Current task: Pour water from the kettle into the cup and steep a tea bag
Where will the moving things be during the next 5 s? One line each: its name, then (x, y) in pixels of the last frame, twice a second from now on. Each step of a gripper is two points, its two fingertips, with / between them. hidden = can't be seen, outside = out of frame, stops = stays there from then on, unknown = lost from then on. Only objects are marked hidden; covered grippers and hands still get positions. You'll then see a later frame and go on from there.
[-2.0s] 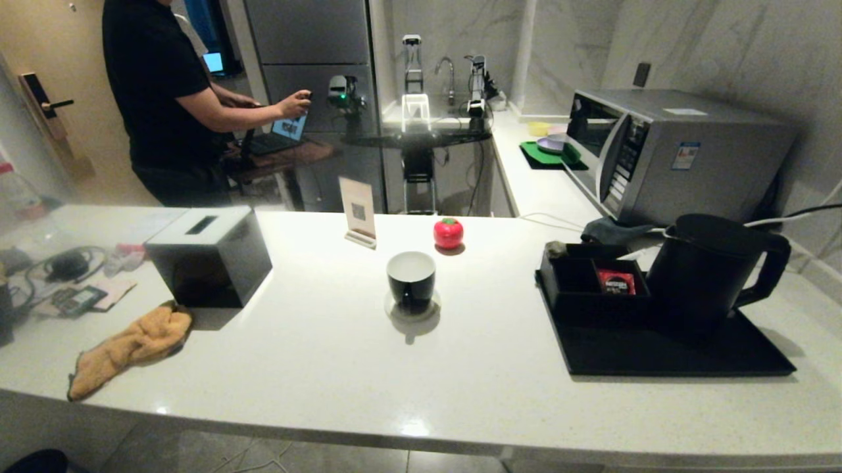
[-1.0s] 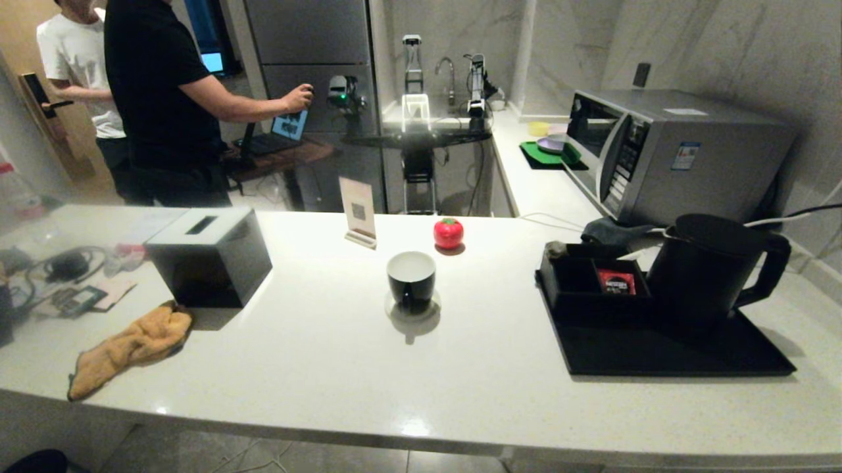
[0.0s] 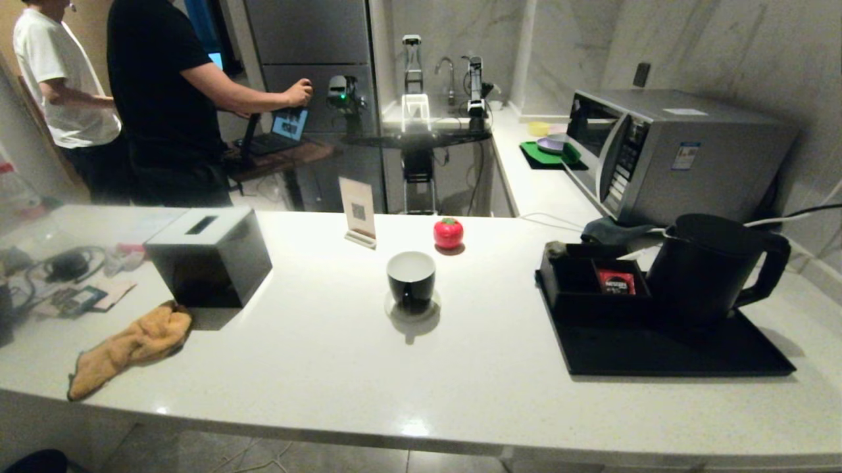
robot's right gripper: outside outside outside outside (801, 286)/outside (779, 284)/outside (775, 280)/outside (767, 276)/(841, 289) (757, 262)/(829, 274) (748, 252)/(818, 262) (746, 252)/(814, 263)

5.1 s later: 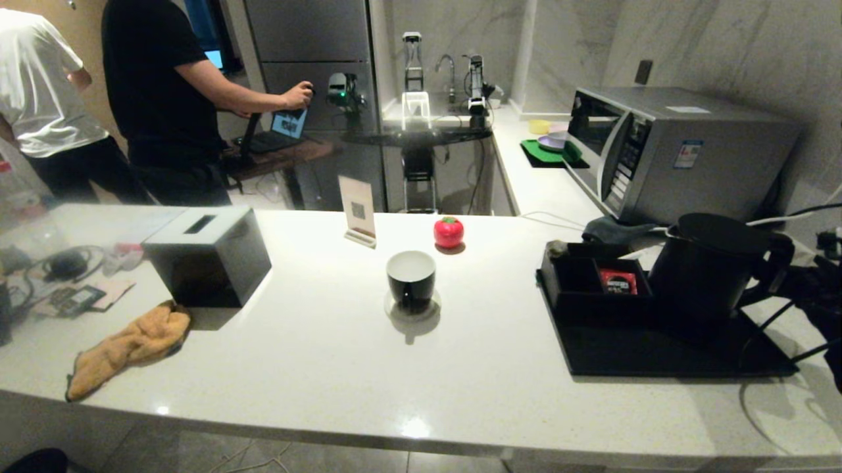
black electric kettle: (710, 272) (710, 271) (711, 270) (713, 266) (713, 265) (715, 262) (720, 259) (725, 257) (713, 257) (694, 258) (675, 259)
robot's right gripper: (745, 252)/(814, 262) (745, 249)/(814, 258) (741, 248)/(800, 255) (763, 251)/(778, 253) (763, 251)/(778, 253) (769, 240)/(785, 243) (780, 230)/(797, 232) (793, 222)/(811, 224) (802, 212)/(821, 214) (773, 210)/(791, 211) (732, 211)/(750, 211)

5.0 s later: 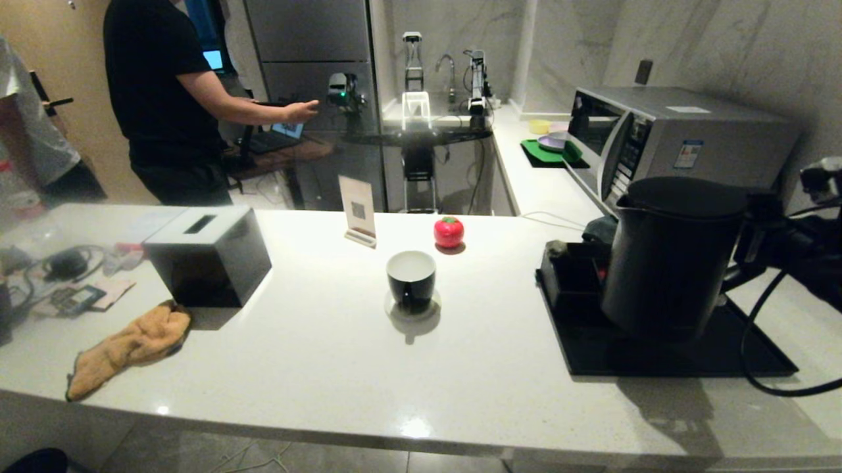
black electric kettle: (675, 259) (628, 259) (581, 260) (553, 257) (523, 246) (506, 249) (493, 251) (485, 250) (484, 248) (484, 245) (491, 243)
robot's right gripper: (732, 211)/(750, 211) (686, 214)/(705, 213) (639, 209)/(657, 208) (605, 202)/(622, 199) (579, 188)/(596, 186) (558, 197)/(574, 193) (537, 190)/(553, 185) (528, 194)/(543, 188) (526, 191)/(540, 185) (524, 188)/(538, 182) (531, 183)/(544, 176)

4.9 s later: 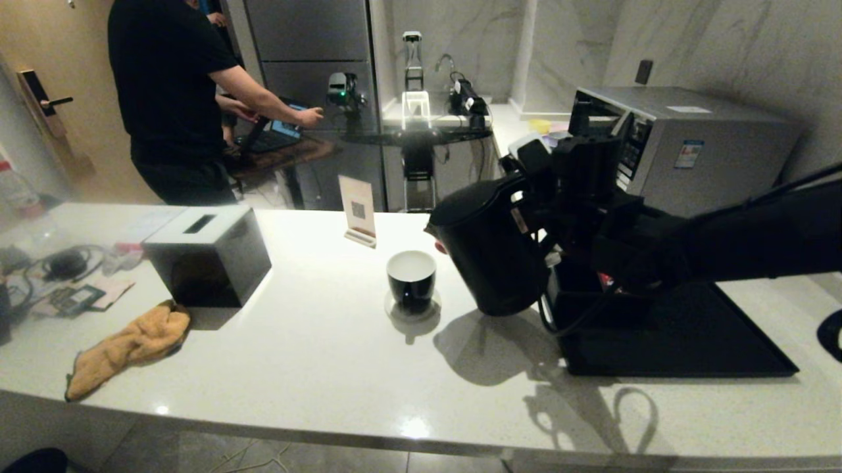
robot's right gripper: (531, 185)/(544, 178) (527, 174)/(540, 167) (523, 177)/(535, 168) (521, 175)/(533, 166) (520, 176)/(531, 167) (517, 177)/(527, 167) (508, 179)/(518, 169) (501, 178)/(511, 167) (496, 177)/(506, 165) stops

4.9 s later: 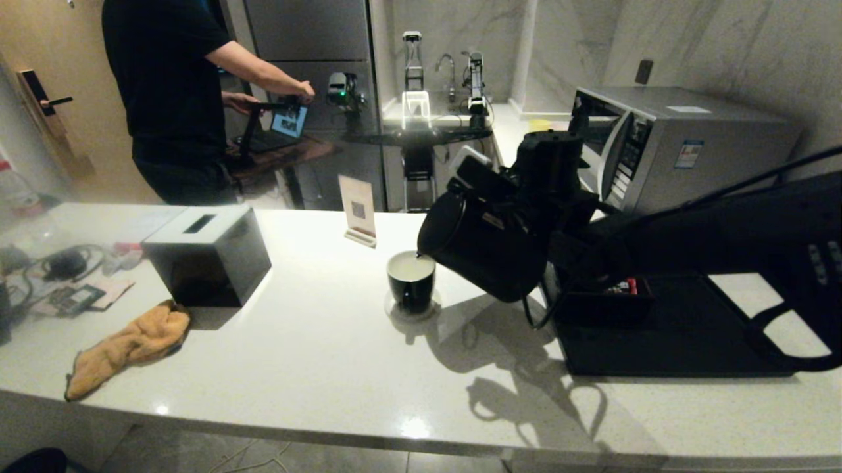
black electric kettle: (484, 243) (484, 243) (482, 243) (481, 244) (479, 242) (475, 239) (478, 232) (491, 217) (524, 207) (580, 201) (635, 194)
robot's right gripper: (495, 175)/(504, 163) (495, 174)/(504, 162) (494, 176)/(502, 164) (492, 177)/(500, 165) (491, 175)/(500, 163) (492, 172)/(502, 161) (500, 164)/(511, 153) (524, 147)/(537, 137) (562, 140)/(577, 132) (615, 146)/(632, 141) (698, 154)/(718, 152)

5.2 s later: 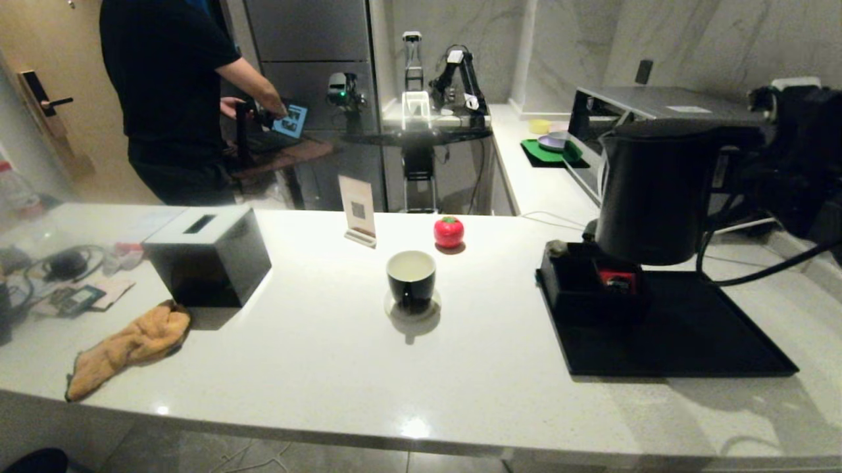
black electric kettle: (658, 192) (716, 200) (746, 218) (743, 234) (735, 248) (729, 258) (725, 265) (721, 269) stops
robot's right gripper: (736, 154)/(757, 154) (802, 169)/(825, 172) outside (829, 211)/outside (818, 226)/(839, 232) (812, 235)/(832, 241) (801, 248)/(821, 254) (792, 258)/(810, 264) (787, 262)/(806, 267) (786, 263)/(804, 268) (772, 261)/(809, 272)

